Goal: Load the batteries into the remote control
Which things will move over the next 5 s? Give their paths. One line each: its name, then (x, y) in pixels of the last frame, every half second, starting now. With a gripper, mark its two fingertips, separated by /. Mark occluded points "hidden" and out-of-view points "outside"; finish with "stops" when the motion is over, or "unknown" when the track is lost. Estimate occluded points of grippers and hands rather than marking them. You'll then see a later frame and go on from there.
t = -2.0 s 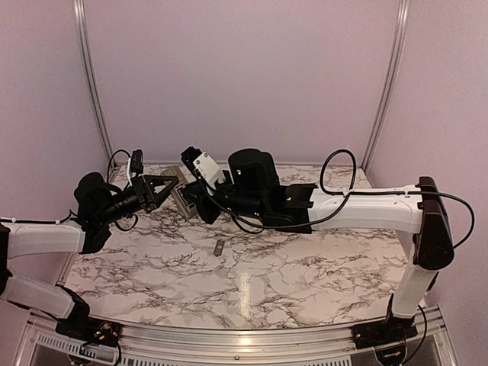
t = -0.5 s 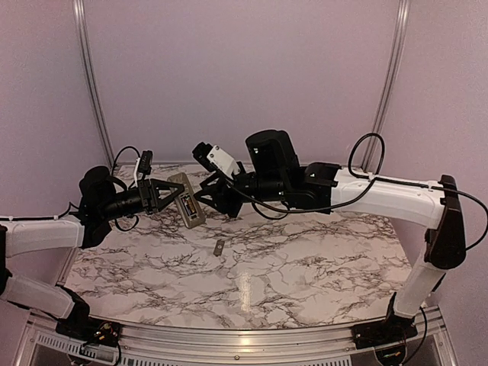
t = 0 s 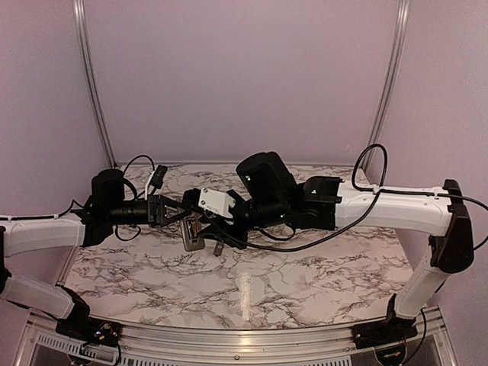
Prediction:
robot's left gripper: (189, 212)/(190, 211) (194, 220)/(194, 219) (195, 221)/(195, 220) (195, 221)/(196, 221) (194, 221)/(195, 220) (194, 220)/(195, 218) (193, 217)/(194, 216) (191, 211)/(192, 211) (189, 206)/(190, 206) (189, 203)/(189, 203) (187, 201)/(188, 201)
robot's right gripper: (199, 235)/(201, 222) (199, 238)/(200, 228) (198, 239)/(198, 230) (197, 236)/(198, 228) (196, 231)/(196, 231) (194, 233)/(194, 233) (194, 240)/(194, 236) (209, 200)/(216, 184) (201, 232)/(206, 219) (197, 229)/(202, 222) (196, 224)/(201, 219)

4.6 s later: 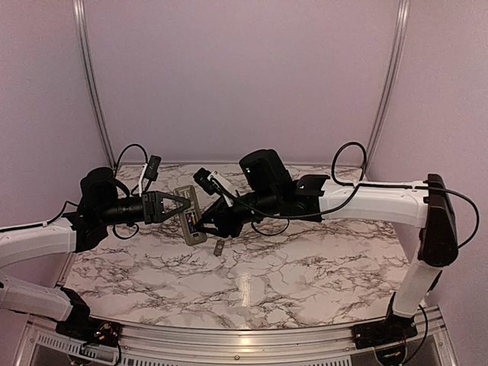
grey remote control: (190, 215) (191, 218) (194, 223) (197, 231) (201, 239) (204, 241) (206, 238) (213, 228) (215, 214) (215, 215) (216, 219)
dark battery with gold markings: (194, 221) (195, 225) (198, 230) (201, 238) (204, 246) (207, 248) (209, 246) (214, 236) (216, 222) (216, 223) (217, 226)
robot's left gripper: (188, 203)/(189, 203) (187, 202)/(189, 202) (192, 210)/(193, 211) (199, 220)/(199, 221) (205, 228)/(205, 230) (206, 225)/(206, 227) (207, 224)/(207, 226) (207, 220)/(209, 223) (209, 223)/(209, 226) (211, 224)/(211, 225) (213, 228)/(213, 230)
robot's right gripper: (195, 228)/(201, 221) (195, 226)/(201, 219) (203, 224)/(207, 217) (205, 215)/(208, 212) (202, 213)/(203, 210) (200, 218)/(201, 216) (202, 217)/(203, 215) (211, 206)/(212, 205) (217, 190)/(217, 190) (217, 191)/(217, 191) (218, 202)/(218, 202)

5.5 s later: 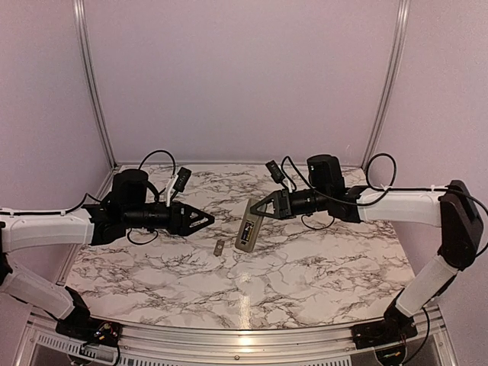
grey remote control: (250, 226) (261, 245) (263, 253) (266, 257) (268, 259) (270, 262) stops
small grey battery cover: (219, 248) (219, 248) (219, 248) hidden hidden hidden hidden hidden (207, 302) (192, 320) (187, 330)
dark battery with gold markings: (249, 232) (260, 250) (262, 257) (264, 260) (266, 262) stops
robot's left gripper: (203, 216)/(213, 220) (205, 237)/(220, 244) (208, 239)/(224, 246) (213, 233)/(229, 240) (216, 246)/(229, 253) (214, 251)/(222, 255) (217, 249)/(219, 250) (226, 250)/(228, 252) (217, 257)/(217, 257) (213, 252)/(213, 252) (179, 277)/(185, 280)
robot's right gripper: (251, 210)/(253, 210) (263, 230)/(266, 231) (266, 237)/(271, 240) (273, 244)/(284, 247) (276, 251)/(292, 254) (278, 251)/(295, 253) (279, 232)/(297, 232) (278, 218)/(292, 209) (269, 253)/(265, 223) (263, 265)/(264, 237) (253, 286)/(254, 264)

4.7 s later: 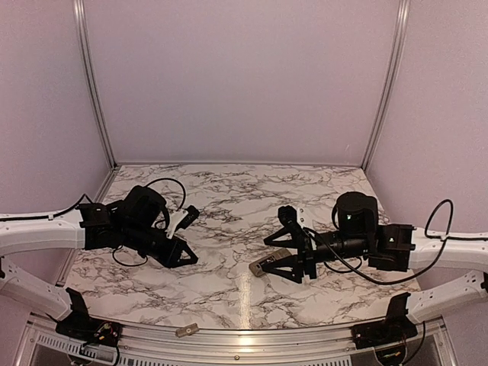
small grey battery cover: (187, 330) (187, 330) (190, 330) (194, 331) (193, 321) (192, 313) (192, 311) (207, 325) (211, 330) stops
robot's left gripper: (196, 261)/(196, 261) (168, 268)/(184, 273) (156, 254)/(174, 253) (156, 253)/(173, 251) (157, 252)/(174, 251) (157, 251)/(174, 250) (156, 250)/(173, 249) (156, 250)/(173, 248) (158, 237)/(173, 236) (194, 290)/(201, 297) (217, 324)/(225, 331)
robot's right gripper: (263, 269)/(265, 244) (231, 306)/(232, 286) (190, 335)/(187, 311) (189, 339)/(185, 320) (193, 315)/(192, 305) (193, 316)/(192, 300) (184, 316)/(183, 302) (183, 310)/(182, 306) (192, 294)/(192, 286) (243, 253)/(249, 243) (249, 247)/(256, 238)

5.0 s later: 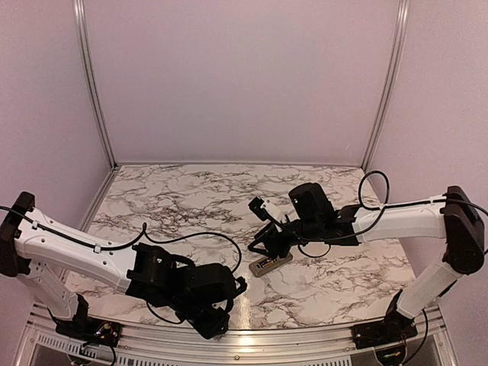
robot's left gripper: (217, 324)/(225, 331) (215, 331)/(220, 336) (219, 334)/(221, 336) (221, 336)/(224, 339) (221, 336)/(224, 338) (221, 333)/(225, 338) (219, 332)/(223, 336) (215, 323)/(219, 327) stops

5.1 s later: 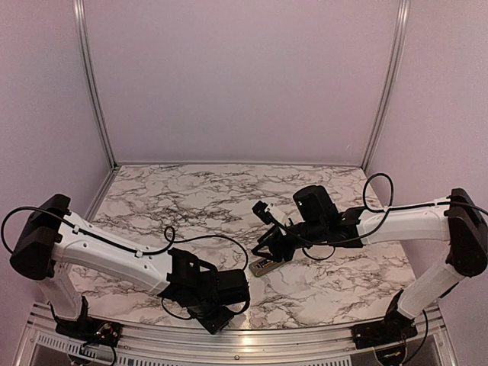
small grey battery cover: hidden (224, 257) (232, 224) (236, 225) (236, 229) (237, 233) (238, 243) (236, 260) (233, 265) stops
robot's left gripper: (218, 320)/(218, 320) (226, 246)/(226, 246) (228, 223)/(227, 223) (229, 223)/(228, 223) (232, 226)/(231, 226) (230, 225)/(223, 219) (193, 204)/(198, 218) (209, 243)/(209, 272) (225, 249)/(225, 277) (227, 255)/(227, 275) (227, 259)/(226, 271)
robot's right gripper: (253, 251)/(259, 242) (267, 222)/(274, 205) (251, 248)/(256, 218) (233, 246)/(241, 213) (230, 239)/(234, 223) (231, 238)/(234, 226) (232, 257)/(233, 246) (230, 274)/(230, 264) (230, 277)/(230, 266) (229, 276)/(229, 266) (229, 281)/(229, 259)

